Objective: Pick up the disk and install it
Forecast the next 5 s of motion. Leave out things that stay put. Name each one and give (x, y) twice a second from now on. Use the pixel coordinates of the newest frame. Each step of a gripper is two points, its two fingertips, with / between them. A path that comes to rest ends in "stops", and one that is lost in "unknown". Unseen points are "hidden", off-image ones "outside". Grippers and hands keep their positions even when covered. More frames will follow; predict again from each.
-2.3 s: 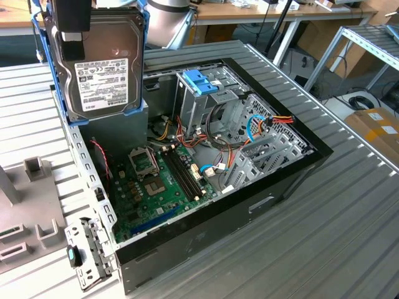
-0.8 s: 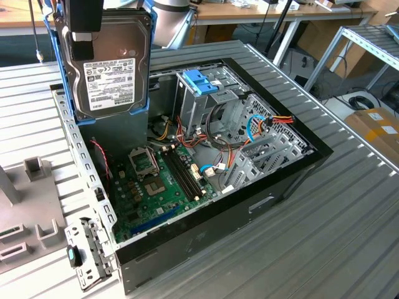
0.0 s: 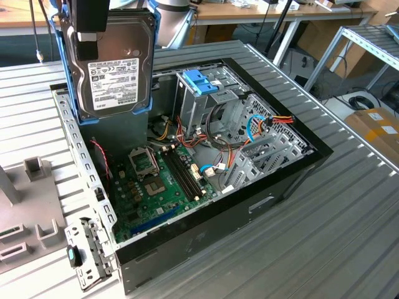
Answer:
hard disk in blue caddy: (109, 65) (112, 64) (114, 64) (117, 64) (120, 64) (123, 64) (126, 64) (128, 64) (130, 64) (132, 64) (135, 64)
gripper: (86, 49)/(92, 62) (88, 49)/(94, 62) (91, 49)/(97, 62) (94, 49)/(100, 62) (98, 48)/(104, 61) (101, 48)/(108, 61) (104, 48)/(110, 61) (106, 48)/(113, 61) (108, 48)/(115, 61) (111, 48)/(118, 61) (114, 48)/(121, 61)

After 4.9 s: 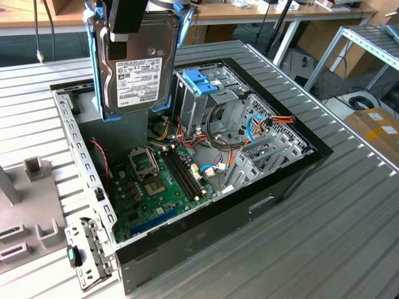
hard disk in blue caddy: (135, 64) (137, 64) (139, 65) (140, 66) (142, 68) (143, 69) (144, 71) (146, 72) (147, 74) (149, 75) (150, 77)
gripper: (113, 48)/(120, 61) (116, 48)/(123, 61) (118, 50)/(125, 62) (119, 51)/(127, 64) (120, 52)/(128, 65) (122, 54)/(129, 67) (123, 56)/(131, 68) (125, 57)/(133, 70) (126, 58)/(134, 71) (128, 60)/(135, 73) (129, 62)/(137, 75)

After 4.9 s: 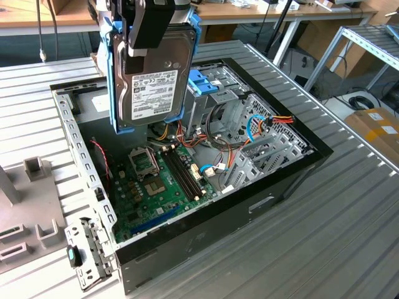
hard disk in blue caddy: (150, 77) (151, 78) (152, 79) (153, 80) (155, 82) (157, 84) (158, 86) (162, 88) (176, 89) (187, 91) (190, 91)
gripper: (129, 61)/(137, 75) (130, 62)/(138, 76) (131, 64)/(139, 77) (133, 65)/(141, 79) (134, 67)/(142, 80) (135, 69)/(144, 83) (137, 71)/(145, 85) (147, 74)/(156, 89) (166, 76)/(175, 90) (169, 76)/(178, 90) (172, 76)/(182, 90)

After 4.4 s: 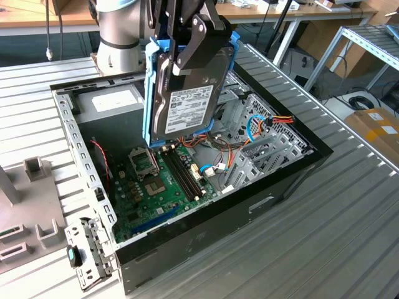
hard disk in blue caddy: (186, 91) (190, 91) (193, 90) (196, 90) (200, 90) (203, 89) (205, 89) (208, 88) (211, 88) (214, 87) (216, 87)
gripper: (168, 76)/(178, 90) (171, 76)/(181, 90) (175, 76)/(185, 89) (179, 75)/(189, 89) (182, 75)/(191, 88) (185, 75)/(195, 88) (189, 74)/(199, 87) (192, 74)/(202, 87) (195, 73)/(205, 86) (198, 73)/(208, 86) (200, 73)/(210, 85)

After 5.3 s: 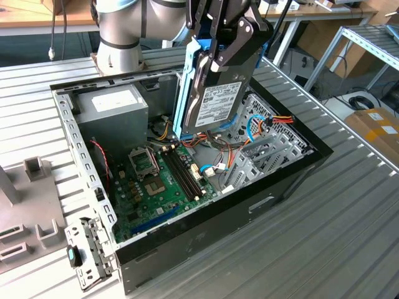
hard disk in blue caddy: (218, 87) (220, 86) (223, 86) (226, 86) (228, 85) (231, 85) (233, 85) (235, 85) (236, 85) (239, 87) (242, 89)
gripper: (201, 73)/(211, 85) (205, 72)/(215, 84) (207, 72)/(217, 84) (210, 71)/(220, 84) (213, 71)/(223, 83) (215, 71)/(226, 83) (218, 70)/(228, 82) (220, 70)/(231, 82) (222, 71)/(232, 83) (224, 73)/(235, 85) (227, 75)/(238, 87)

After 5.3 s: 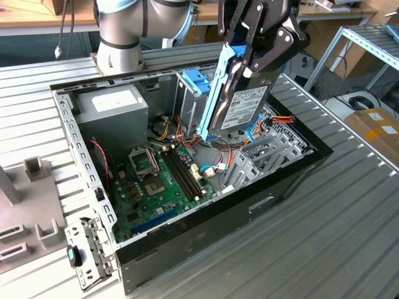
hard disk in blue caddy: (244, 91) (246, 93) (249, 93) (252, 93) (257, 95) (262, 96) (267, 97) (272, 99) (278, 98) (286, 97) (291, 96)
gripper: (230, 77)/(241, 89) (233, 79)/(244, 91) (235, 79)/(246, 91) (239, 79)/(250, 91) (242, 79)/(253, 91) (248, 81)/(259, 93) (255, 82)/(267, 94) (262, 84)/(274, 96) (269, 82)/(280, 95) (277, 80)/(288, 92) (284, 80)/(295, 93)

